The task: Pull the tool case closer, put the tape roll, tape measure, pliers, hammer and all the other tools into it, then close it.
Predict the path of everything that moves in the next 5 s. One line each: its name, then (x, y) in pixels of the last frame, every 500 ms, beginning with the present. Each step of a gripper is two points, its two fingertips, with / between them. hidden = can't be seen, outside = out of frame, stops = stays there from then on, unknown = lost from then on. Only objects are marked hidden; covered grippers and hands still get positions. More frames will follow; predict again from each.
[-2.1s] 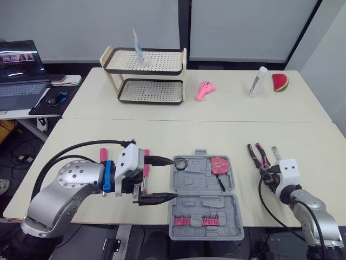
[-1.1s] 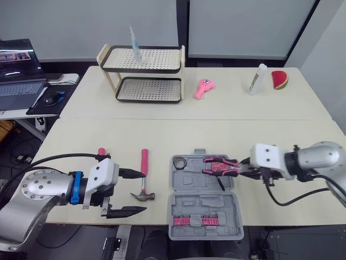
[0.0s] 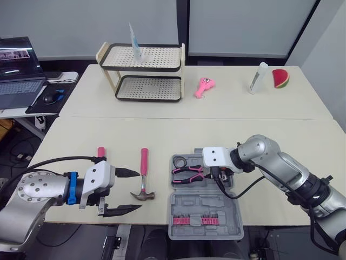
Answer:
left gripper: (141, 174)/(142, 206) (144, 173)/(145, 204) (146, 171)/(147, 201) (146, 169)/(148, 199) (145, 169)/(147, 199) (134, 170)/(140, 198) (120, 182)/(127, 202) (152, 194)/(152, 197) (172, 191)/(172, 193) (176, 189)/(176, 192) (177, 187)/(177, 189)
right gripper: (204, 177)/(205, 173) (205, 180)/(205, 176) (199, 179)/(199, 171) (190, 176)/(189, 166) (190, 172)/(190, 170) (199, 167)/(199, 164) (244, 181)/(244, 179) (251, 188)/(251, 186) (239, 189)/(239, 188) (233, 191)/(233, 190) (232, 190)/(232, 189)

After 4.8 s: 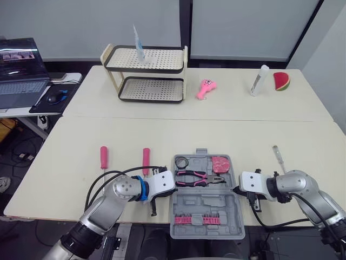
pink and black pliers: (198, 179) (199, 173) (202, 166) (203, 161) stops
grey tool case: (206, 197) (206, 191) (208, 182) (209, 177) stops
black tape roll: (182, 162) (184, 157) (187, 150) (188, 146) stops
pink tape measure: (221, 165) (223, 161) (224, 154) (225, 150) stops
left gripper: (176, 189)/(176, 191) (179, 182)/(179, 184) (181, 173)/(181, 175) (183, 168)/(183, 170) (182, 169)/(182, 171) (177, 167)/(177, 170) (143, 156)/(145, 158) (58, 169)/(72, 169) (65, 185)/(88, 189) (120, 165)/(134, 183) (166, 156)/(172, 186)
right gripper: (232, 191)/(232, 189) (233, 187)/(233, 185) (233, 179)/(233, 177) (234, 173)/(234, 172) (235, 172)/(235, 170) (244, 167)/(245, 166) (267, 162)/(268, 159) (310, 164)/(317, 161) (305, 179)/(321, 172) (289, 169)/(308, 160) (277, 162)/(290, 156)

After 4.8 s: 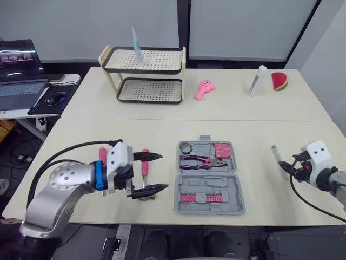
clear tester screwdriver: (280, 161) (280, 161) (280, 161) (276, 157) (241, 168) (209, 178) (205, 178) (202, 179) stops
left gripper: (163, 157)/(169, 185) (172, 156)/(177, 186) (180, 155)/(184, 186) (175, 151)/(180, 181) (158, 163)/(159, 194) (155, 172)/(155, 204) (155, 173)/(155, 205) stops
right gripper: (278, 162)/(292, 155) (276, 162)/(286, 158) (275, 161)/(281, 159) (274, 159)/(277, 157) (240, 171)/(242, 167) (209, 180)/(209, 177) (205, 180)/(205, 177) (201, 180)/(201, 177) (198, 179)/(197, 170) (198, 177)/(198, 173) (198, 180)/(198, 177)

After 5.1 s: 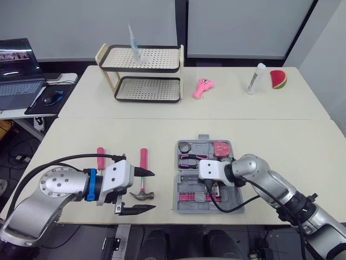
pink-handled hammer: (145, 175) (145, 175) (145, 175) (145, 175) (145, 175) (145, 175) (145, 175) (145, 175) (145, 175) (146, 175) (149, 170)
left gripper: (155, 174)/(156, 206) (136, 158)/(144, 184) (46, 171)/(72, 170) (35, 199)/(62, 191) (58, 193)/(84, 189) (82, 188)/(106, 186) (105, 183)/(127, 183) (128, 179)/(148, 178) (139, 180)/(153, 179) (142, 179)/(147, 179) (147, 174)/(150, 175)
right gripper: (198, 180)/(198, 178) (198, 170)/(198, 167) (263, 158)/(264, 155) (283, 179)/(295, 169) (262, 180)/(267, 163) (241, 182)/(239, 156) (229, 184)/(223, 154) (232, 188)/(224, 158) (234, 191)/(226, 161) stops

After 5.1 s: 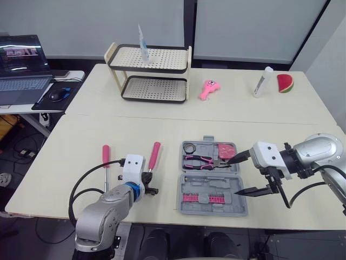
pink-handled hammer: (150, 169) (152, 170) (152, 170) (152, 170) (150, 170) (147, 169) (143, 168) (144, 166) (150, 163) (143, 166) (144, 170)
left gripper: (148, 173)/(151, 173) (149, 173)/(153, 174) (145, 156)/(156, 166) (143, 143)/(154, 158) (138, 158)/(153, 159) (138, 164)/(149, 165) (139, 170)/(144, 170) (143, 170)/(146, 170) (149, 167)/(152, 165) (147, 163)/(148, 165) (147, 164)/(150, 167)
right gripper: (234, 193)/(227, 163) (233, 191)/(226, 161) (230, 190)/(224, 160) (222, 190)/(220, 159) (217, 190)/(217, 159) (217, 190)/(216, 160) (216, 191)/(216, 161) (215, 190)/(215, 161) (214, 188)/(215, 160) (211, 187)/(213, 159) (209, 184)/(211, 157)

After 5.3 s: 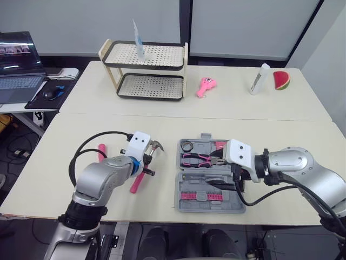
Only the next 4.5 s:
pink-handled hammer: (146, 165) (146, 165) (146, 165) (146, 165) (145, 167) (144, 168) (144, 168) (144, 168) (144, 168) (140, 169)
left gripper: (148, 156)/(151, 158) (142, 156)/(152, 158) (137, 152)/(159, 157) (141, 154)/(161, 160) (155, 158)/(166, 162) (169, 162)/(170, 164) (153, 156)/(161, 162) (140, 152)/(155, 161) (146, 154)/(157, 160) (146, 156)/(151, 159)
right gripper: (205, 181)/(209, 155) (205, 181)/(209, 154) (203, 177)/(208, 150) (203, 176)/(208, 150) (217, 180)/(221, 152) (231, 185)/(234, 155) (225, 186)/(226, 155) (213, 185)/(214, 154) stops

